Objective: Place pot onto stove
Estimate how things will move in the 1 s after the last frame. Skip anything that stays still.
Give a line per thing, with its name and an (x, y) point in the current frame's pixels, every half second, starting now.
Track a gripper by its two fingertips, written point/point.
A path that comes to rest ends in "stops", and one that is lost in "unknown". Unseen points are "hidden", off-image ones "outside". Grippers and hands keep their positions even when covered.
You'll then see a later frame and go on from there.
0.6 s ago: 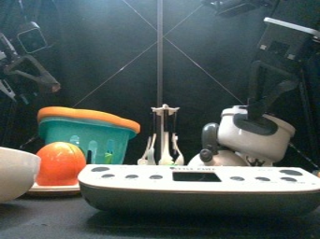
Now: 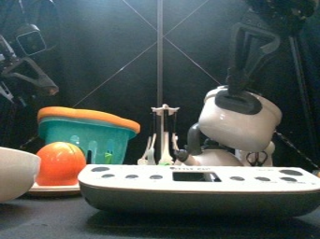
white pot with gray handles: (240, 120) (216, 121) (192, 123)
right gripper: (233, 95)/(238, 93) (209, 87)/(216, 85) (185, 92)/(193, 90)

